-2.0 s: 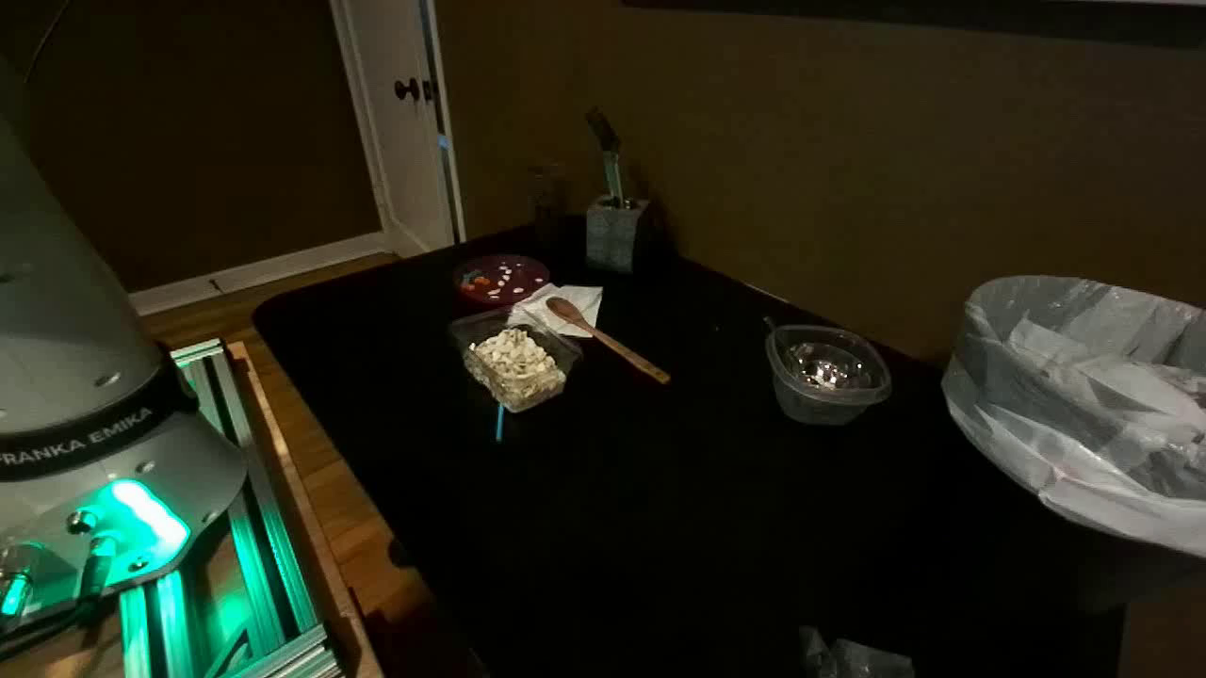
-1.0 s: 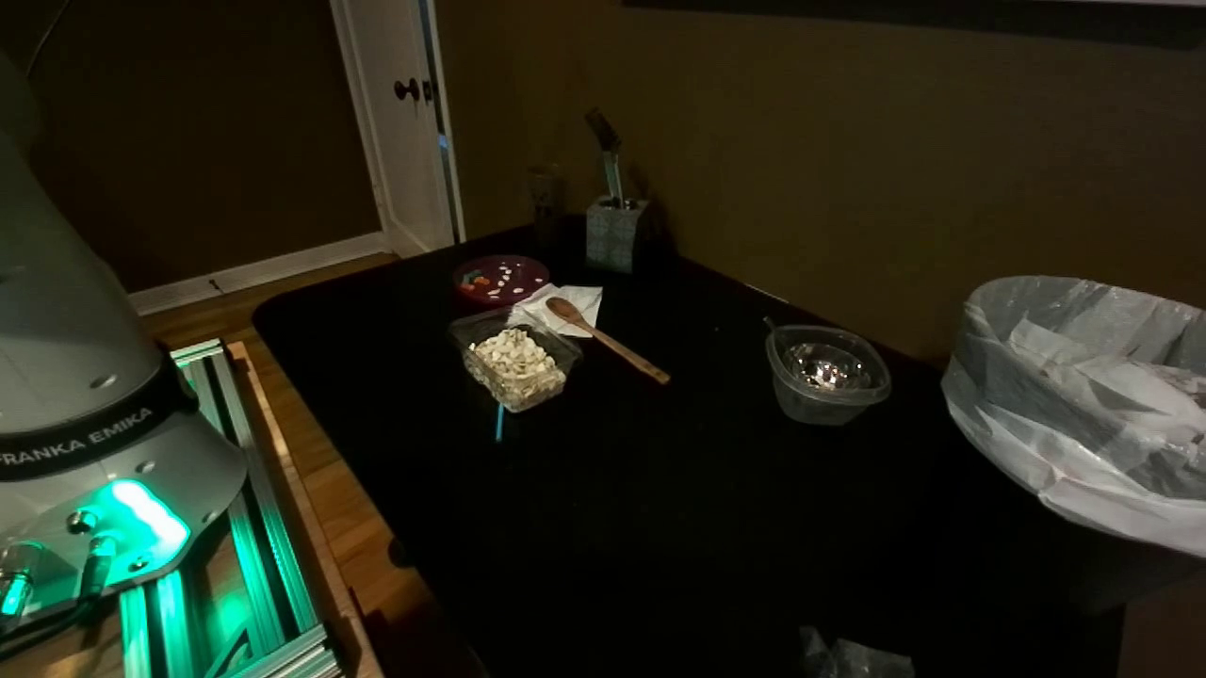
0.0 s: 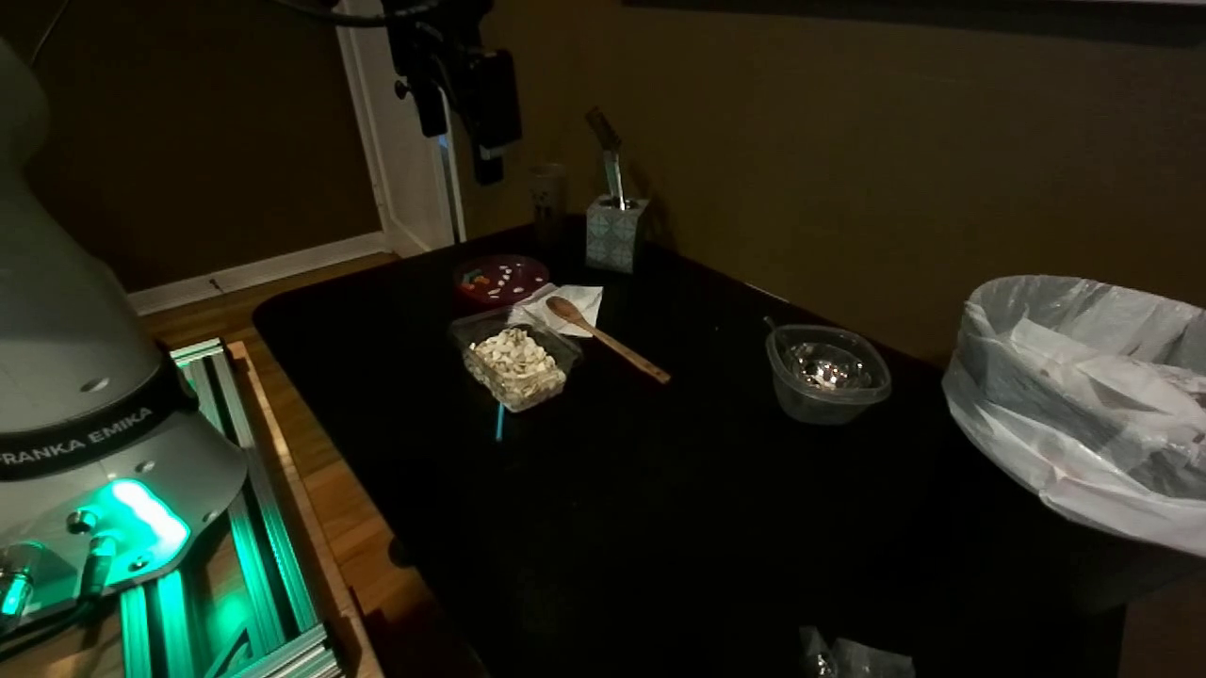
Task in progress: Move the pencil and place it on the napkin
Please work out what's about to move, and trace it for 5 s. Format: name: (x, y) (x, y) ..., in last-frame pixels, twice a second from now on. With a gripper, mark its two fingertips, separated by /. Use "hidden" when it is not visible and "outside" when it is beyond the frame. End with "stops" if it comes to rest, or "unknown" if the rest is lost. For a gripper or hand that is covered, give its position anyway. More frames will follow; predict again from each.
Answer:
gripper: (491, 182)/(440, 140) (501, 209)/(448, 174) (482, 312)/(434, 276) (494, 301)/(447, 266) (510, 326)/(468, 282) (513, 386)/(467, 335) (513, 390)/(464, 342) (511, 403)/(453, 367) (503, 412)/(444, 377) (513, 398)/(452, 370) (538, 392)/(476, 375)

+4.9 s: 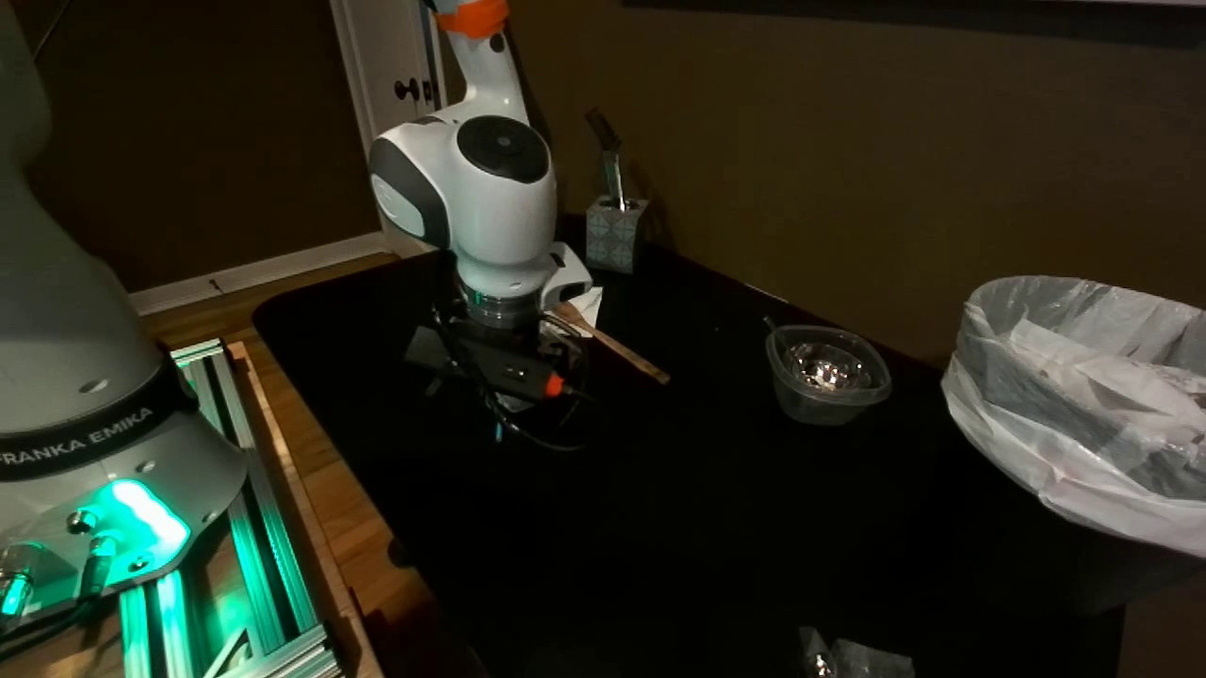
blue pencil: (501, 405) (501, 405) (501, 405) (501, 406) (500, 417) (500, 429) (494, 439) hidden hidden hidden hidden
clear container of white beans: (514, 360) (516, 360) (517, 360) (519, 360) (530, 371) (541, 381) (546, 388) (547, 381) stops
gripper: (537, 392)/(474, 374) (538, 398)/(474, 385) (513, 409)/(452, 395) (509, 414)/(470, 404) (499, 414)/(493, 412) (503, 428)/(498, 427) (489, 457)/(483, 456) (492, 437)/(486, 436) (489, 431)/(483, 432) (453, 412)/(446, 414) (485, 358)/(477, 358)

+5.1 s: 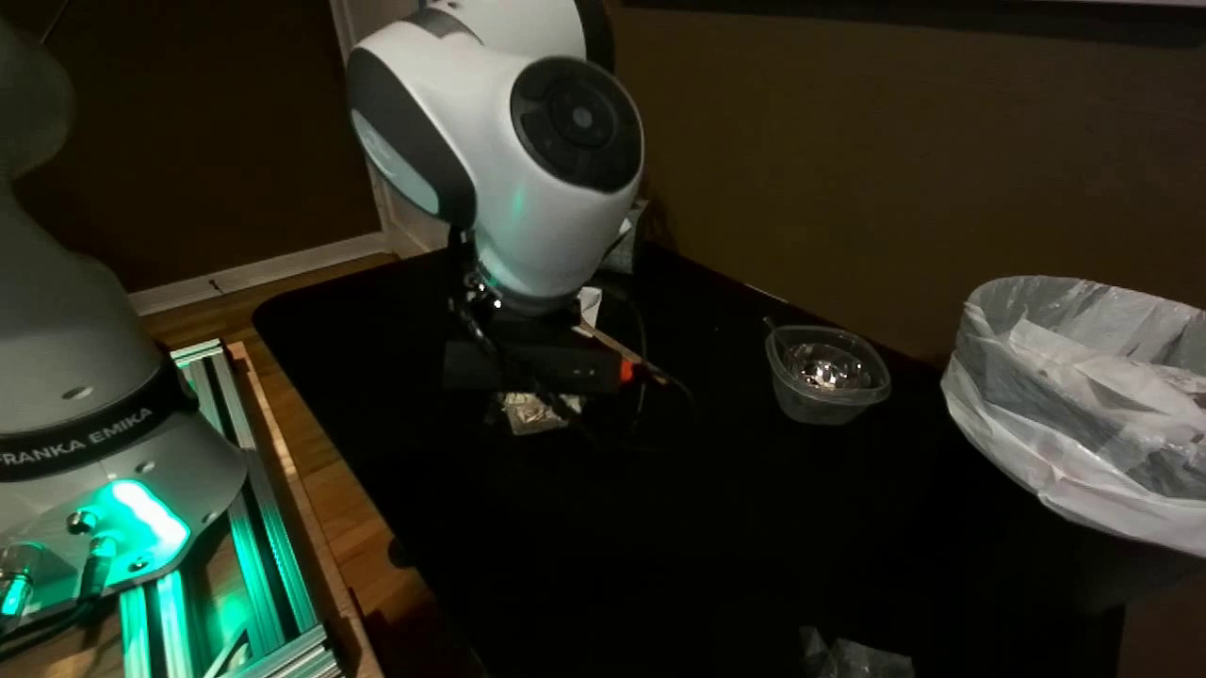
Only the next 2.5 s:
gripper: (506, 336)/(499, 336) (532, 270)/(526, 270) (502, 255)/(496, 254) (500, 259)/(495, 257) (502, 263)/(498, 260) (520, 265)/(501, 243)

